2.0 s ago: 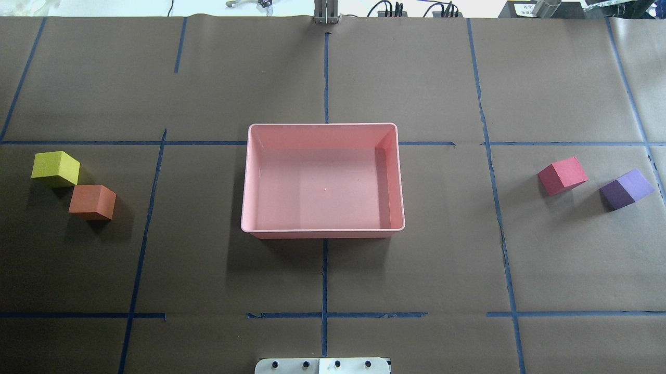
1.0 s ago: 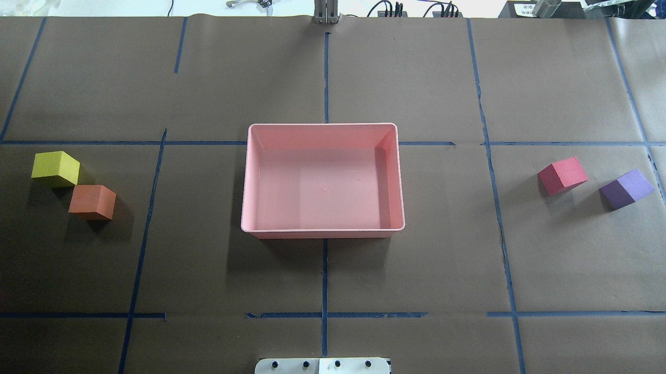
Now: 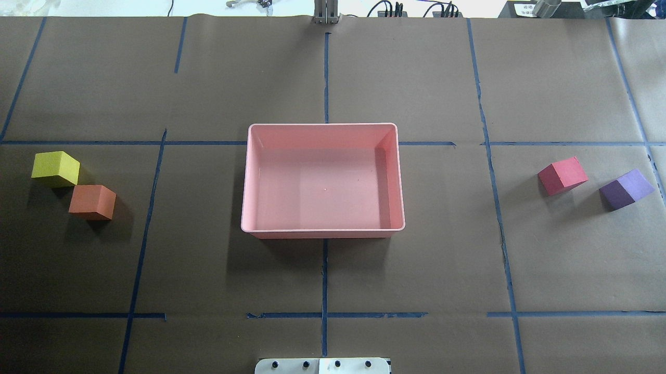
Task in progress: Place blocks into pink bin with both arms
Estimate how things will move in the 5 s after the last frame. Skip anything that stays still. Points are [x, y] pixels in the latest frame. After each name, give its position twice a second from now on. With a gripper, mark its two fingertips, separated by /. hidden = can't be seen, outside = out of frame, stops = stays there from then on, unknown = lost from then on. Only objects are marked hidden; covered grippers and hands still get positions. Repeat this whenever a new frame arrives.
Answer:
purple block: [626, 189] [626, 189] [626, 189] [626, 189] [626, 190] [624, 187] [593, 177] [545, 164] [424, 184] [369, 189] [357, 192]
robot's left gripper: outside outside outside outside outside outside outside outside outside/[0, 185] [35, 195]/[71, 196] [59, 202]/[96, 201]
robot's right gripper: outside [664, 195]/outside [633, 190]/[661, 173] [627, 195]/[655, 178] [617, 199]/[643, 182] [613, 192]/[630, 181] [603, 175]/[621, 164] [527, 160]/[550, 154] [410, 176]/[436, 176] [354, 181]/[381, 184] [344, 184]/[374, 187]

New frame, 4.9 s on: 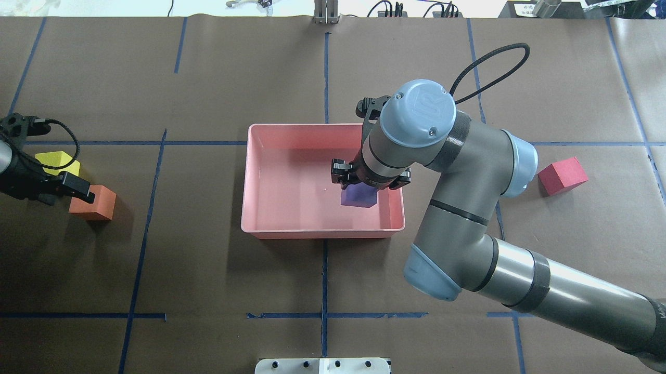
orange block: [93, 203] [93, 203] [102, 202] [155, 172] [220, 161] [286, 183] [300, 188] [305, 190] stops
red block: [563, 176] [563, 176] hidden hidden [563, 176] [563, 176] [563, 176] [563, 178] [561, 183] [561, 184] [533, 179]
robot's left gripper: [55, 200]/[91, 199] [72, 205]/[109, 204] [90, 203]/[121, 203] [149, 172]/[171, 169] [243, 158]/[264, 149] [279, 190]/[300, 183] [275, 198]/[310, 187] [275, 196]/[312, 184] [275, 194]/[312, 183] [275, 179]/[313, 166] [234, 155]/[272, 145]
robot's right gripper: [346, 184]/[373, 187] [349, 176]/[390, 181] [418, 157]/[459, 164] [505, 141]/[548, 142] [548, 140]/[592, 137] [552, 146]/[592, 137] [546, 156]/[580, 145] [541, 171]/[574, 162] [543, 179]/[575, 169] [546, 188]/[571, 180] [519, 184]/[542, 176]

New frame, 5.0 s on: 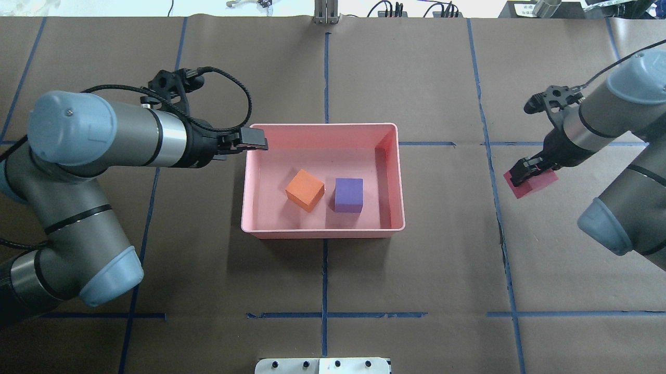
red block: [531, 179] [464, 180] [409, 191] [387, 197] [382, 205] [376, 213] stops
yellow block: hidden [56, 168] [56, 168] [56, 168] [56, 168] [56, 168] [56, 169] [55, 170] [70, 165] [140, 152] [227, 166]
robot's left gripper: [230, 154]/[267, 144] [161, 148]/[198, 144] [92, 144]/[131, 147] [49, 146]/[89, 153] [33, 155]/[73, 165] [17, 170]/[56, 175] [26, 168]/[66, 165] [29, 170]/[68, 165] [49, 166]/[72, 163] [117, 148]/[136, 139] [218, 169]/[238, 154]
robot's right gripper: [515, 183]/[539, 175] [439, 183]/[466, 175] [382, 192]/[410, 185] [362, 202]/[393, 194] [363, 204]/[404, 193] [400, 189]/[445, 181] [424, 192]/[468, 184] [424, 190]/[469, 183] [424, 189]/[470, 181] [432, 187]/[478, 180] [441, 188]/[487, 181]

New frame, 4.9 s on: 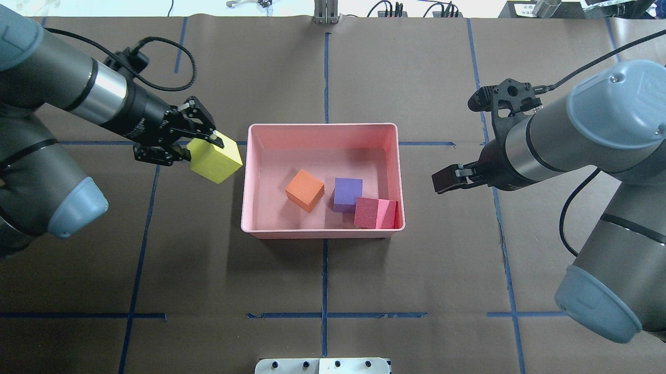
yellow block: [214, 157] [261, 192] [272, 200] [279, 206] stops
robot's left gripper: [198, 159]/[217, 145] [249, 194]/[269, 180] [249, 204]/[280, 183] [237, 197]/[272, 172] [151, 193]/[188, 177] [25, 190]/[65, 192] outside outside outside outside outside
robot's right gripper: [439, 188]/[485, 181] [460, 193]/[506, 187] [481, 195]/[528, 191] [507, 192]/[554, 190] [576, 190]/[624, 183] [657, 189]/outside outside outside outside stops

